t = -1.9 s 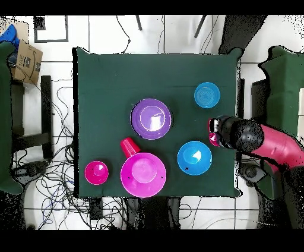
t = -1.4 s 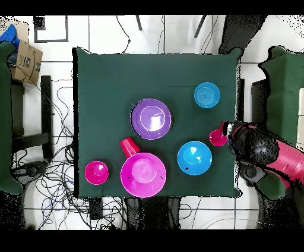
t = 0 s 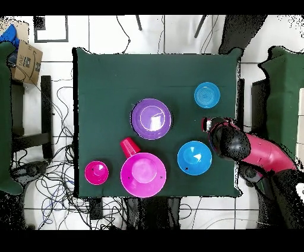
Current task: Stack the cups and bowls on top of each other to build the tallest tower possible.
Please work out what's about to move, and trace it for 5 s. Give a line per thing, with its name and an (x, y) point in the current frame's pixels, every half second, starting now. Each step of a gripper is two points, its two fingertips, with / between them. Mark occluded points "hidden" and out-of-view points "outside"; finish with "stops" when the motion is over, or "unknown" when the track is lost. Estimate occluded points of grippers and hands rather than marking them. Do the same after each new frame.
gripper: (207, 117)/(217, 117) (200, 123)/(209, 122) (204, 128)/(213, 128) (210, 134)/(219, 134) (212, 138)/(221, 139) (209, 135)/(218, 136) (200, 140)/(209, 142) (200, 141)/(208, 142) (201, 136)/(210, 137) (208, 129)/(216, 131) (219, 127)/(228, 130)

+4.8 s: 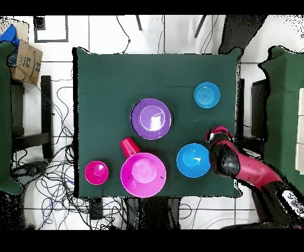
small pink cup: (220, 135) (226, 134) (227, 133) (224, 135) (222, 135) (224, 134) (220, 136) (217, 137) (215, 137) (210, 136) (200, 137)
gripper: (214, 128)/(222, 130) (220, 127)/(229, 129) (220, 127)/(229, 130) (214, 129)/(223, 132) (214, 131)/(215, 131) (216, 130)/(216, 130) (212, 131)/(212, 131) (207, 137)/(207, 137) (207, 135)/(207, 135) (202, 131)/(202, 131) (192, 133)/(192, 133)

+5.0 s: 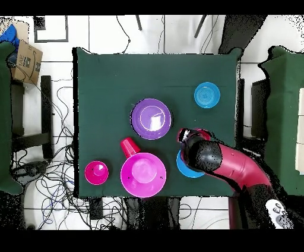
small pink cup: (200, 137) (193, 140) (188, 141) (181, 141) (175, 141) (166, 141) (158, 142) hidden hidden hidden hidden
purple bowl: (151, 119) (151, 119) (151, 119) (151, 119) (151, 119) (151, 119) (152, 120) (153, 122) (154, 129) (152, 137) (152, 144)
orange bowl: hidden hidden hidden hidden hidden hidden hidden hidden (151, 119) (150, 124) (151, 130)
red ribbed cup: (130, 148) (130, 148) (130, 148) (130, 148) (130, 148) (130, 148) (130, 148) (130, 148) (130, 148) (130, 148) (121, 151)
gripper: (191, 133)/(191, 133) (186, 135)/(186, 135) (180, 136)/(180, 136) (174, 137)/(174, 137) (170, 137)/(170, 137) (161, 137)/(161, 137) (153, 139)/(153, 139) (152, 139)/(152, 139) (155, 140)/(155, 140) (158, 139)/(158, 139) (159, 137)/(159, 137)

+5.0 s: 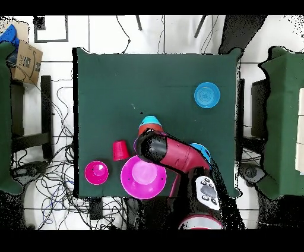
small pink cup: hidden hidden (166, 130) hidden hidden hidden hidden hidden hidden hidden (177, 122)
turquoise cup: (151, 123) (151, 120) (151, 119) (151, 118) stops
red ribbed cup: (121, 151) (113, 151) (113, 151) (118, 151) (127, 149) stops
gripper: (159, 137)/(159, 137) (161, 130)/(161, 130) (163, 124)/(163, 124) (165, 121)/(165, 121) (170, 123)/(170, 123) (174, 124)/(174, 124) (178, 121)/(178, 121) (186, 118)/(186, 118) (185, 117)/(185, 117) (184, 118)/(184, 118) (177, 116)/(177, 116)

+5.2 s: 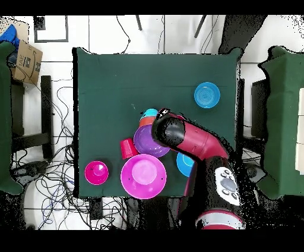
small pink cup: (177, 122) (167, 119) hidden hidden hidden hidden hidden hidden hidden hidden hidden
gripper: (174, 117)/(174, 117) (164, 114)/(164, 114) (168, 106)/(168, 106) (168, 103)/(168, 103) (168, 96)/(168, 96) (166, 89)/(166, 89) (165, 89)/(165, 89) (165, 88)/(165, 88) (166, 89)/(166, 89) (168, 86)/(174, 92) (172, 84)/(178, 91)

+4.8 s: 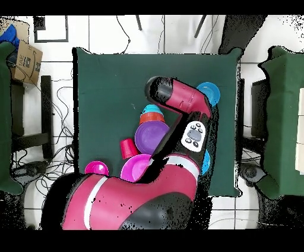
gripper: (170, 85)/(176, 91) (172, 85)/(179, 92) (171, 91)/(178, 98) (179, 92)/(185, 99) (194, 92)/(200, 99) (203, 94)/(209, 101) (194, 91)/(200, 97) (187, 89)/(194, 95) (181, 86)/(189, 90) (183, 88)/(192, 92) (198, 84)/(206, 89)

